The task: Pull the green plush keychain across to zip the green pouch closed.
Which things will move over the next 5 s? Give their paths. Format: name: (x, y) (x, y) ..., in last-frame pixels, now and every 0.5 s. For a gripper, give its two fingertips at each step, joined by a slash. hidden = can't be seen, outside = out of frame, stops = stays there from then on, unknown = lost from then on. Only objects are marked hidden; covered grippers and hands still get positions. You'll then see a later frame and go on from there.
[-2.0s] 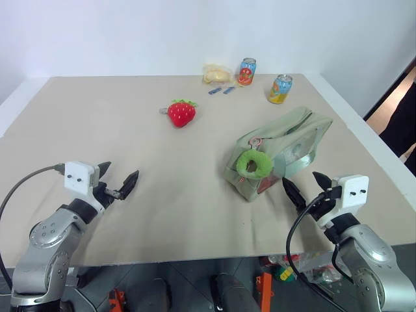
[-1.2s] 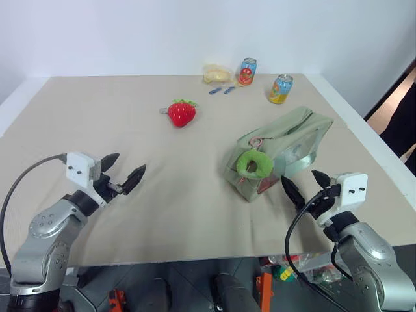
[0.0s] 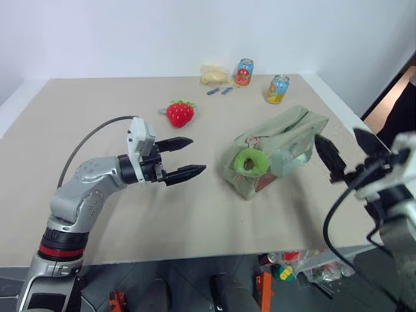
green pouch: (276, 153) (276, 153) (276, 153) (271, 151) (238, 151) (223, 145) (213, 138) (208, 152) stops
green plush keychain: (254, 164) (254, 164) (253, 164) (247, 158) (197, 150) (171, 138) (161, 133) (157, 149) (159, 151) (158, 151) (154, 150)
left gripper: (193, 141)/(207, 166) (198, 139)/(212, 165) (194, 139)/(210, 163) (192, 137)/(208, 161) (164, 140)/(181, 161) (151, 143)/(168, 164) (151, 142)/(168, 164) (149, 144)/(166, 165) (148, 144)/(166, 166) (150, 138)/(169, 160) (147, 138)/(166, 158)
right gripper: (315, 135)/(354, 128) (298, 143)/(320, 108) (288, 147)/(290, 120) (288, 143)/(290, 131) (243, 138)/(246, 129) (221, 130)/(224, 122) (213, 127)/(216, 120) (202, 144)/(205, 133) (228, 146)/(236, 112) (244, 143)/(255, 122) (251, 141)/(261, 130)

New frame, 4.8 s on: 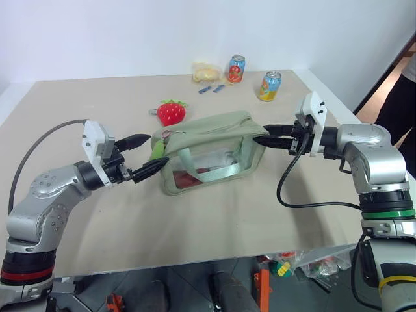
green pouch: (208, 151) (205, 155) (203, 158) (203, 159) (204, 159) (205, 159) (204, 159) (206, 158) (210, 157) (212, 157) (214, 157)
green plush keychain: (157, 151) (150, 150) (143, 148) (155, 140) (178, 129) (184, 131) (184, 132) (186, 130) (189, 128) (192, 127) (194, 126)
left gripper: (151, 136)/(170, 158) (142, 140)/(161, 158) (132, 144)/(152, 157) (149, 138)/(160, 146) (175, 129)/(179, 132) (174, 128)/(181, 139) (155, 138)/(167, 153) (154, 149)/(162, 156) (160, 152)/(163, 154) (163, 152)/(166, 154) (165, 152)/(168, 154)
right gripper: (252, 138)/(262, 127) (250, 145)/(259, 136) (247, 152)/(257, 144) (247, 154)/(257, 146) (249, 155)/(258, 147) (249, 155)/(259, 147) (248, 154)/(258, 147) (247, 161)/(259, 145) (233, 159)/(243, 141) (210, 146)/(215, 135) (191, 138)/(193, 130)

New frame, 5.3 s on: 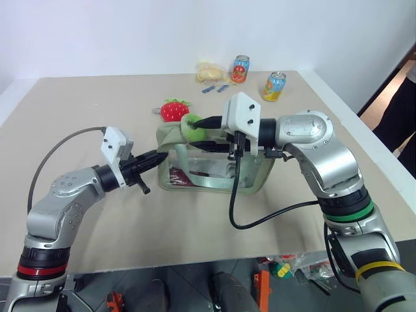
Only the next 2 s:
green plush keychain: (194, 128) (194, 126) (191, 116) hidden hidden
right gripper: (189, 143)/(191, 125) (194, 139)/(196, 127) (193, 128)/(196, 119) (256, 146)/(260, 140) (263, 166)/(266, 163)

